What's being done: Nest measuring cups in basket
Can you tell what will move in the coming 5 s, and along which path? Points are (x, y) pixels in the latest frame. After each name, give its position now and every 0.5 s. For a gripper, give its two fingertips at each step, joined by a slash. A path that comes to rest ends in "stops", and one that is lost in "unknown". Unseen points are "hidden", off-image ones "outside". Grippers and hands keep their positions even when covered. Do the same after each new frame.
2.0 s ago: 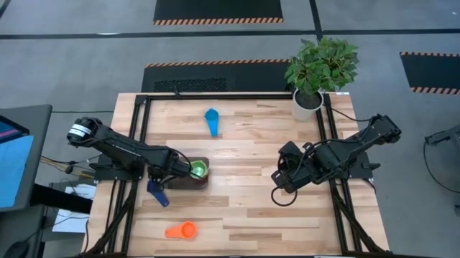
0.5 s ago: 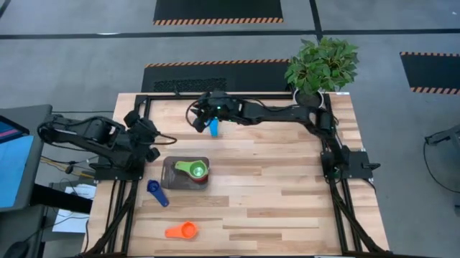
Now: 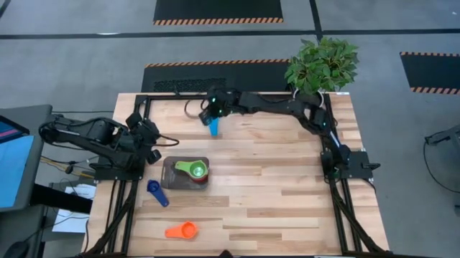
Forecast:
robot's left gripper: (161, 136)/(161, 136) (161, 136)/(161, 136) (161, 135)/(161, 135) (162, 136)/(162, 136) (163, 136)/(163, 136) (163, 136)/(163, 136) (175, 134)/(175, 134) (202, 116)/(202, 116) (209, 111)/(209, 111) (202, 109)/(202, 109) (205, 116)/(205, 116)
robot's right gripper: (207, 112)/(207, 112) (213, 107)/(213, 107) (211, 116)/(211, 116) (208, 115)/(208, 115) (195, 111)/(195, 111) (181, 128)/(181, 128) (228, 146)/(228, 145) (266, 153)/(266, 152) (282, 154)/(282, 154) (284, 158)/(284, 157) (283, 162)/(283, 162)

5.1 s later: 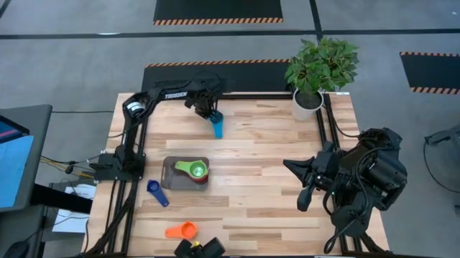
light blue measuring cup: (217, 124) (221, 124) (225, 125) (228, 133) (233, 145) (236, 147) (236, 150) (236, 162) (234, 167) stops
robot's left gripper: (206, 118)/(206, 118) (212, 113)/(212, 113) (222, 103)/(222, 103) (225, 115)/(225, 115) (225, 136)/(225, 136) (239, 120)/(239, 120) (234, 130)/(234, 130) (226, 153)/(226, 153) (229, 142)/(229, 142) (217, 134)/(217, 134) (184, 150)/(184, 150)
robot's right gripper: (283, 163)/(283, 162) (282, 164)/(283, 164) (282, 165)/(282, 164) (281, 166)/(282, 166) (281, 169)/(281, 168) (280, 171)/(280, 170) (278, 173)/(279, 172) (277, 177)/(278, 175) (277, 180)/(278, 178) (277, 181)/(278, 180) (269, 173)/(269, 172)

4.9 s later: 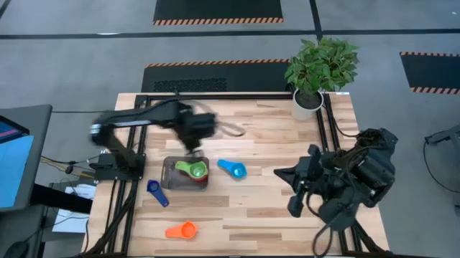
light blue measuring cup: (233, 168) (233, 168) (233, 168) (233, 168) (221, 166) (207, 162) (192, 159) (190, 163) (190, 165) stops
robot's left gripper: (197, 146)/(197, 146) (150, 162)/(150, 162) (156, 156)/(156, 156) (157, 155)/(157, 155) (157, 155)/(157, 155) (156, 155)/(156, 155) (145, 146)/(145, 146) stops
robot's right gripper: (273, 172)/(273, 172) (246, 153)/(247, 152) (228, 170)/(232, 164) (230, 184)/(236, 174) (231, 180)/(237, 172) (236, 172)/(236, 171) (191, 169)/(192, 168) (187, 173)/(187, 173) (189, 175)/(190, 174) (192, 175)/(194, 173) (189, 172)/(195, 166)

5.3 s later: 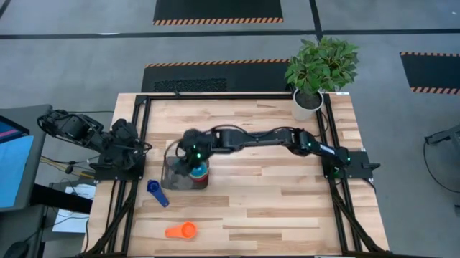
robot's left gripper: (144, 147)/(144, 147) (148, 153)/(148, 153) (150, 152)/(150, 152) (153, 178)/(153, 179) (161, 232)/(161, 232) (161, 244)/(161, 246) (158, 223)/(159, 234) (156, 224)/(157, 235) (166, 228)/(166, 240) (182, 226)/(182, 238) (186, 235)/(187, 246)
robot's right gripper: (175, 174)/(179, 171) (196, 216)/(194, 214) (206, 229)/(206, 226) (174, 233)/(174, 229) outside (206, 251)/(207, 246) (188, 238)/(187, 234) (186, 248)/(182, 234) (188, 248)/(186, 234) (242, 235)/(243, 221) (251, 219)/(255, 204)

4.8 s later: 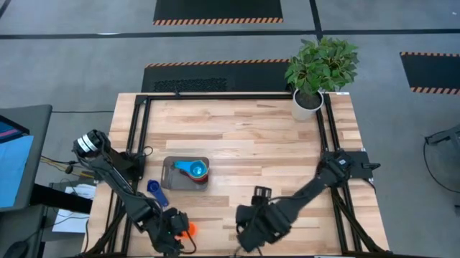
orange measuring cup: (183, 231) (183, 231) (183, 229) (183, 229) (185, 228) hidden (182, 178) (188, 166) hidden (191, 170) hidden
robot's left gripper: (183, 236)/(183, 248) (189, 234)/(190, 244) (191, 226)/(193, 237) (191, 231)/(193, 242) (194, 230)/(195, 235) (190, 234)/(190, 234) (191, 195)/(191, 195) (199, 177)/(199, 177) (204, 172)/(204, 172) (202, 173)/(203, 174) (195, 177)/(198, 182)
robot's right gripper: (251, 219)/(253, 205) (248, 219)/(255, 204) (250, 217)/(258, 202) (245, 208)/(254, 194) (239, 199)/(249, 186) (240, 198)/(250, 185) (240, 199)/(250, 186) (246, 211)/(255, 197) stops

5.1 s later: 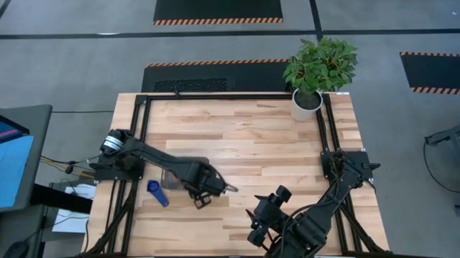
dark blue measuring cup: (157, 192) (157, 192) (157, 192) (157, 192) (157, 192) (158, 193) (161, 202) (179, 195) (199, 179) (203, 179) (196, 180)
robot's left gripper: (193, 184)/(195, 189) (162, 200)/(163, 203) (144, 196)/(144, 200) (143, 200)/(142, 204) (148, 190)/(147, 200) (152, 191)/(151, 200) (151, 204)/(151, 204) (177, 208)/(177, 208) (198, 186)/(198, 186) (200, 180)/(200, 180) (188, 174)/(188, 174)
robot's right gripper: (246, 209)/(254, 195) (245, 209)/(254, 195) (242, 202)/(252, 189) (236, 189)/(248, 179) (231, 183)/(243, 174) (230, 183)/(242, 174) (231, 184)/(243, 175) (230, 185)/(241, 175) (231, 190)/(241, 178) (240, 196)/(249, 183) (239, 196)/(250, 185)

